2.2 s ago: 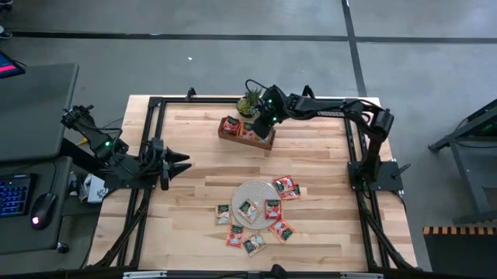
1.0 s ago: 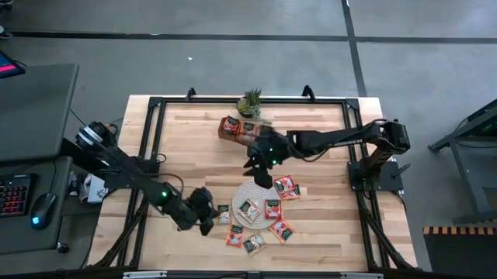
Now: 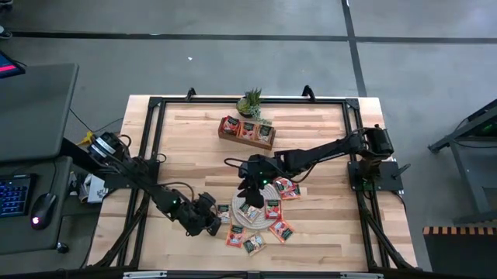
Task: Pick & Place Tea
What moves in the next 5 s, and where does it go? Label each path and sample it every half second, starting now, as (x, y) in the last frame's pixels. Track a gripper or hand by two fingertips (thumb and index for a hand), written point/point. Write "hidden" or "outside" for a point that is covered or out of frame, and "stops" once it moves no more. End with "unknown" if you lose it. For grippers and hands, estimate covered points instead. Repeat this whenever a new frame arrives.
robot's left gripper: (221, 221)/(221, 221) (222, 223)/(222, 223) (221, 221)/(221, 221) (221, 221)/(221, 221) (221, 221)/(221, 221) (221, 221)/(221, 221) (222, 220)/(222, 220) (222, 220)/(222, 220) (222, 220)/(222, 220) (220, 217)/(224, 221) (206, 209)/(212, 214)
robot's right gripper: (238, 196)/(238, 190) (236, 196)/(237, 190) (235, 207)/(234, 202) (231, 208)/(230, 200) (227, 207)/(226, 199) (228, 210)/(228, 202) (229, 214)/(228, 208) (224, 205)/(224, 204) stops

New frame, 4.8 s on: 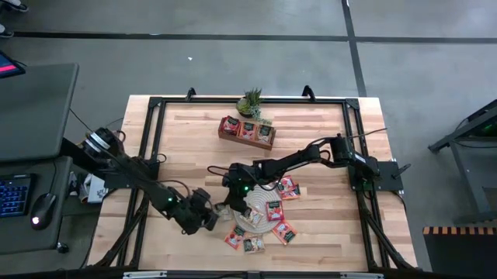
beige tea packet: (224, 212) (222, 197) (228, 155) (252, 124) (259, 129) (261, 131) (264, 132) stops
robot's left gripper: (213, 213)/(218, 217) (193, 199)/(200, 203) (192, 190)/(199, 195) (189, 177)/(196, 183) (182, 161)/(189, 167) (181, 155)/(187, 160) (181, 157)/(188, 162) (182, 158)/(188, 163) (182, 158)/(188, 163) (182, 159)/(189, 163) (188, 164)/(194, 168)
robot's right gripper: (224, 204)/(224, 204) (225, 191)/(225, 191) (234, 151)/(234, 151) (257, 120)/(257, 120) (265, 123)/(265, 123) (270, 126)/(270, 126) (268, 131)/(268, 131) (270, 131)/(270, 131) (269, 132)/(269, 131) (267, 135)/(269, 130) (274, 129)/(276, 124)

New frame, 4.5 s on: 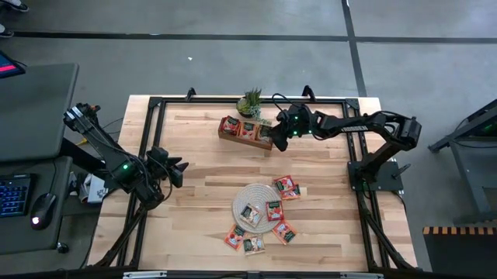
robot's left gripper: (182, 159)/(189, 163) (188, 164)/(194, 168) (217, 170)/(223, 175) (248, 181)/(252, 182) (268, 189)/(271, 192) (271, 184)/(277, 188) (265, 180)/(272, 184) (264, 183)/(272, 184) (268, 181)/(275, 181) (269, 177)/(276, 176) (271, 181)/(278, 180)
robot's right gripper: (267, 135)/(269, 130) (274, 129)/(276, 124) (288, 147)/(288, 147) (295, 164)/(295, 164) (292, 181)/(292, 181) (291, 186)/(291, 186) (290, 187)/(290, 187) (289, 185)/(289, 185) (288, 185)/(288, 185) (286, 185)/(286, 185) (284, 182)/(284, 182)

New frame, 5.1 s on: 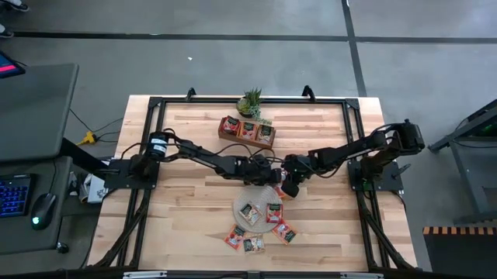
red tea packet: (280, 177) (280, 177) (280, 177) (279, 174) (271, 169) (256, 162) (231, 141) (223, 132) (227, 130) (231, 128) (231, 126)
robot's left gripper: (272, 180)/(279, 180) (273, 178)/(276, 178) (275, 177)/(275, 177) (275, 177)/(275, 177) (272, 165)/(272, 165) (250, 159)/(250, 159) (224, 132)/(224, 132) (225, 133)/(225, 133) (231, 131)/(231, 131) (228, 130)/(228, 130) (228, 121)/(228, 121)
robot's right gripper: (284, 182)/(284, 182) (284, 184)/(284, 184) (284, 185)/(284, 185) (285, 183)/(285, 183) (293, 171)/(293, 171) (300, 167)/(300, 167) (300, 169)/(300, 169) (297, 157)/(297, 157) stops

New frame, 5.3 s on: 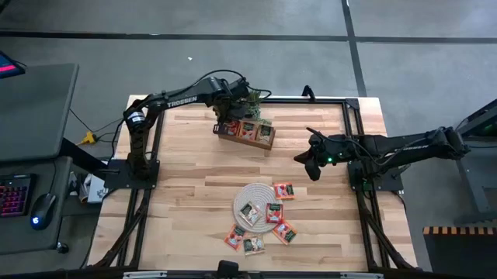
human hand: outside outside outside (208, 277)/(212, 272) (210, 277)/(214, 270) (211, 275)/(217, 264) (205, 271)/(211, 257) (203, 269)/(210, 254) (202, 269)/(209, 255) stops
robot's left gripper: (229, 120)/(229, 120) (229, 125)/(229, 125) (231, 122)/(231, 122) (230, 121)/(229, 124) (232, 113)/(231, 119) (235, 108)/(234, 114) (232, 104)/(231, 111) (232, 107)/(231, 113) (231, 109)/(230, 115) (231, 111)/(230, 117) (230, 113)/(230, 117)

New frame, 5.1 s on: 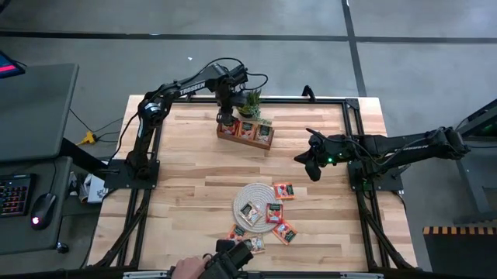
human hand: (202, 270)/(208, 258) (199, 271)/(205, 259) (197, 272)/(202, 261) (195, 272)/(199, 262) (193, 272)/(198, 262) (192, 271)/(196, 261) (191, 271)/(196, 261) (191, 272)/(196, 262) (191, 273)/(196, 263) outside outside
robot's left gripper: (230, 113)/(230, 116) (228, 113)/(228, 113) (232, 110)/(232, 110) (227, 112)/(227, 112) (228, 111)/(228, 111) (226, 112)/(226, 112) (227, 113)/(227, 114) (226, 108)/(227, 115) (233, 103)/(234, 106) (243, 94)/(243, 94) (240, 78)/(240, 78)

